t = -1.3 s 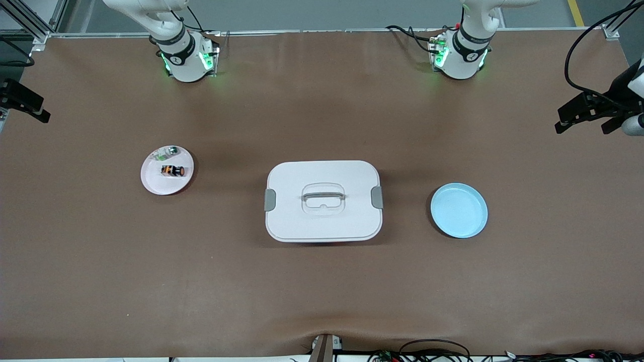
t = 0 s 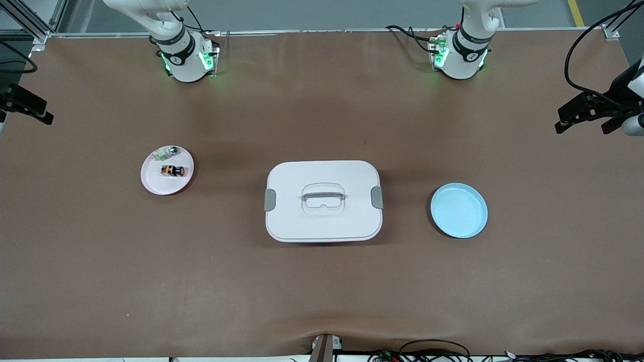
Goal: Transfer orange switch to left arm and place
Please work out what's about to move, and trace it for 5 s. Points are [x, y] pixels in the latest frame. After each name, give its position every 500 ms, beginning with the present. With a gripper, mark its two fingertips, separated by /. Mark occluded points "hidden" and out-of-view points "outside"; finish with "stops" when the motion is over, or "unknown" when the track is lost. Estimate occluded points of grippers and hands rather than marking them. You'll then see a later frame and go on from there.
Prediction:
robot's left gripper: [558, 130]/[601, 131] [558, 131]/[601, 131] [558, 131]/[600, 131] [558, 131]/[600, 131] [558, 131]/[600, 131] [558, 131]/[600, 131] [558, 131]/[600, 131] [558, 131]/[600, 131] [558, 131]/[600, 131] [559, 131]/[603, 131] [544, 122]/[584, 127]
robot's right gripper: [5, 118]/[50, 121] [36, 143]/[75, 145] [68, 157]/[101, 160] [100, 161]/[129, 165] [131, 166]/[157, 171] [147, 173]/[172, 177] [155, 174]/[179, 177] [155, 170]/[179, 174] [156, 170]/[180, 173] stops

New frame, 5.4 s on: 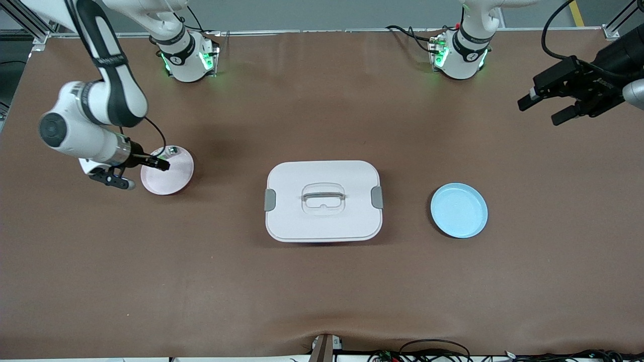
orange and black switch: [158, 164] [159, 152] [175, 139] [213, 127] [249, 127] [272, 138] [283, 143] [289, 144] [295, 145] stops
robot's left gripper: [520, 108]/[551, 121] [478, 101]/[501, 116] [377, 123]/[403, 130] [330, 130]/[355, 131] [291, 134]/[318, 137] [276, 134]/[304, 141] [276, 147]/[304, 154] [276, 149]/[304, 156] [278, 152]/[295, 157] stops
robot's right gripper: [148, 162]/[166, 167] [148, 143]/[164, 153] [171, 134]/[184, 149] [215, 113]/[227, 134] [257, 115]/[265, 140] [280, 130]/[286, 158] [287, 132]/[292, 160] [292, 133]/[297, 161] [297, 136]/[302, 164] [298, 136]/[303, 164] [295, 133]/[301, 170]

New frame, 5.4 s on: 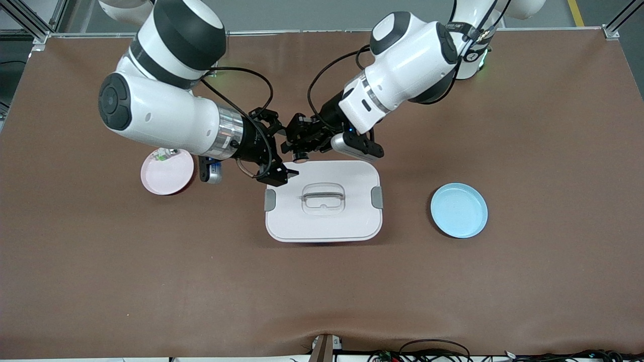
orange and black switch: [300, 146] [328, 132] [389, 124] [447, 141] [475, 171] [483, 197] [482, 211] [477, 215] [469, 212] [465, 211] [460, 210]
robot's left gripper: [282, 150]/[295, 154] [310, 133]/[324, 138] [372, 118]/[387, 123] [427, 140]/[442, 141] [473, 180]/[486, 173] [476, 206]/[484, 195] [482, 220]/[485, 208] [476, 224]/[478, 212] [469, 220]/[470, 208] [465, 219]/[466, 207] [460, 217]/[460, 205]
robot's right gripper: [290, 135]/[296, 173] [261, 136]/[274, 171] [217, 137]/[243, 160] [152, 143]/[189, 151] [104, 134]/[142, 137] [82, 139]/[119, 144] [47, 144]/[90, 145] [31, 142]/[78, 143] [29, 138]/[76, 140] [32, 131]/[77, 133] [29, 131]/[74, 134]

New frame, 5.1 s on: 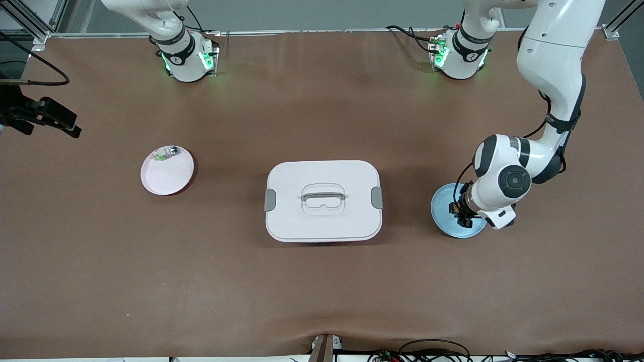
robot's left gripper: [458, 217]/[458, 205] [455, 216]/[456, 205] [454, 219]/[456, 204] [457, 233]/[463, 207] [461, 232]/[479, 212] [471, 224]/[498, 214] [476, 215]/[505, 212] [498, 218]/[529, 214] [522, 194]/[555, 189] [532, 173]/[568, 169] [540, 149]/[578, 145]
robot's right gripper: [33, 131]/[77, 134] [40, 133]/[82, 136] [36, 133]/[77, 137] [36, 132]/[77, 137] [37, 134]/[78, 139] [35, 134]/[76, 139] [34, 131]/[75, 137] [38, 137]/[77, 143] [13, 129]/[57, 135] [15, 117]/[59, 123] [24, 115]/[67, 120]

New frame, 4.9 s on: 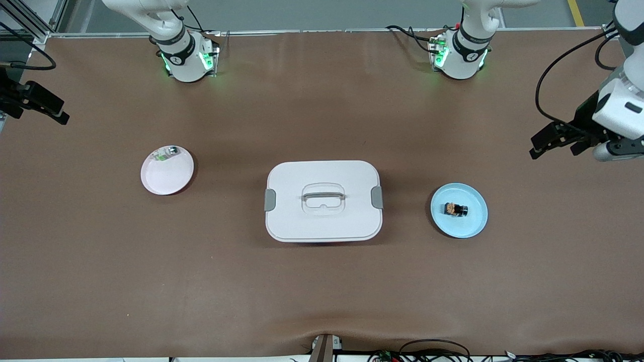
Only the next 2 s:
robot's left gripper: [534, 156]/[571, 152] [557, 132]/[597, 128] stops
robot's right gripper: [23, 115]/[66, 120] [26, 114]/[68, 120] [28, 113]/[71, 118] [31, 112]/[73, 117] [38, 113]/[81, 117]

